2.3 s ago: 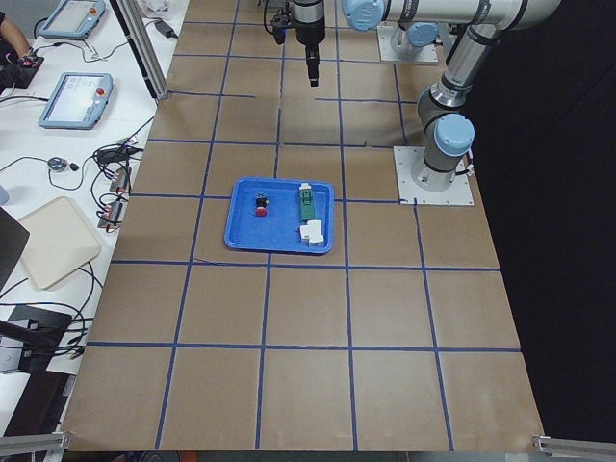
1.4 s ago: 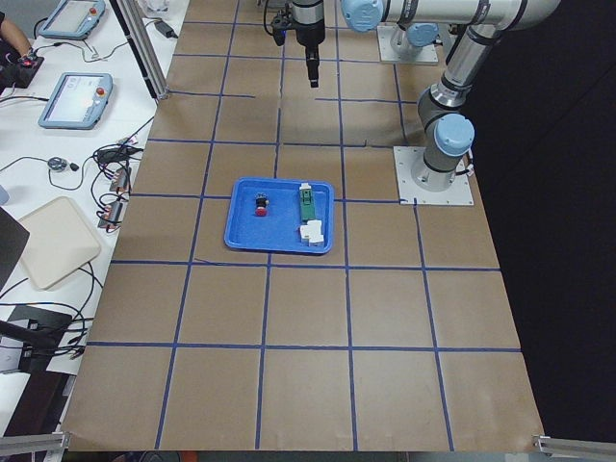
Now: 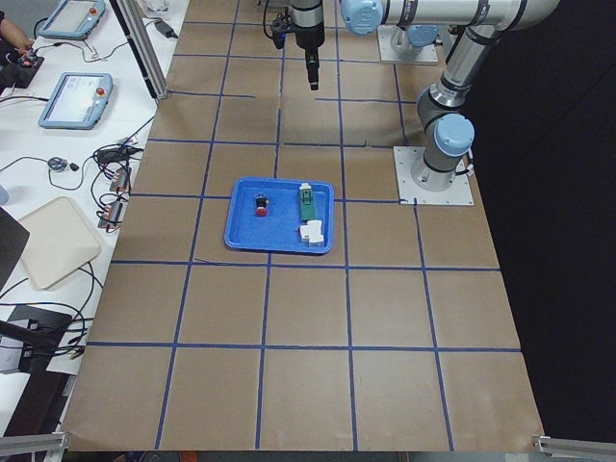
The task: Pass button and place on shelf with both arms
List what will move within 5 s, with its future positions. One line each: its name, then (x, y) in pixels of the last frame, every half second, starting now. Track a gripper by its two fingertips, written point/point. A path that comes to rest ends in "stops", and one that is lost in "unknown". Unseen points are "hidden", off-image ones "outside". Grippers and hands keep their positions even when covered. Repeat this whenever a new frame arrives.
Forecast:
robot's left gripper: (315, 90)/(314, 71) (315, 91)/(314, 71) (313, 94)/(311, 74) (293, 116)/(287, 95) (278, 155)/(267, 134) (267, 190)/(248, 171) (266, 201)/(240, 188) (263, 214)/(236, 207) (264, 209)/(237, 206) (272, 207)/(245, 205) (273, 208)/(248, 207)

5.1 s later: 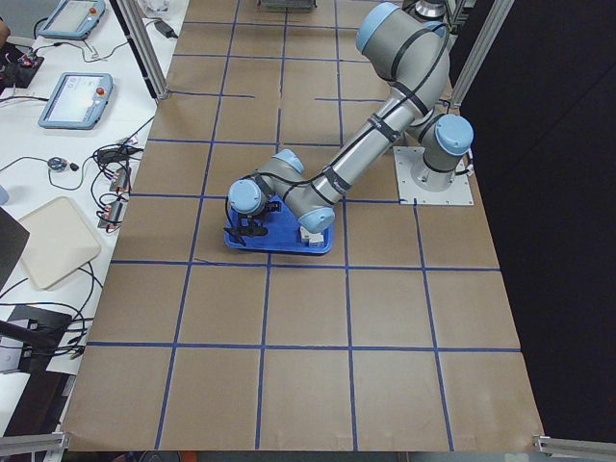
robot's left gripper: (273, 208)/(248, 207) (271, 209)/(253, 209) (269, 207)/(257, 207) (264, 193)/(253, 193) (261, 142)/(250, 142) (267, 82)/(256, 83) (285, 43)/(273, 44) (297, 24)/(286, 25) (299, 17)/(288, 18) (298, 13)/(287, 14) (299, 11)/(288, 12)
robot's right gripper: outside outside outside outside outside outside (302, 1)/(277, 2) (304, 2)/(279, 4) (307, 4)/(282, 6) (307, 6)/(282, 9) (301, 9)/(285, 10)

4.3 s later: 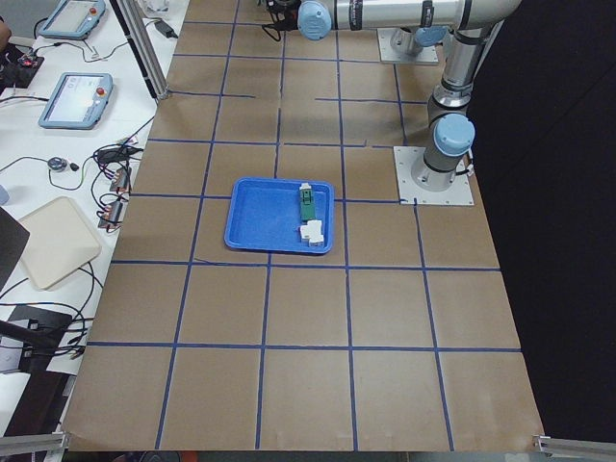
robot's left gripper: (297, 15)/(286, 16) (299, 11)/(288, 12) (299, 10)/(288, 11) (299, 8)/(287, 9) (303, 9)/(277, 10) (294, 57)/(268, 47) (297, 87)/(281, 70) (304, 88)/(295, 69) (317, 90)/(314, 71) (322, 87)/(321, 68) (324, 88)/(323, 68)
robot's right gripper: (308, 6)/(283, 8) (306, 7)/(281, 9) (297, 10)/(286, 10) (296, 9)/(285, 10) (296, 9)/(285, 9) outside outside outside outside outside outside

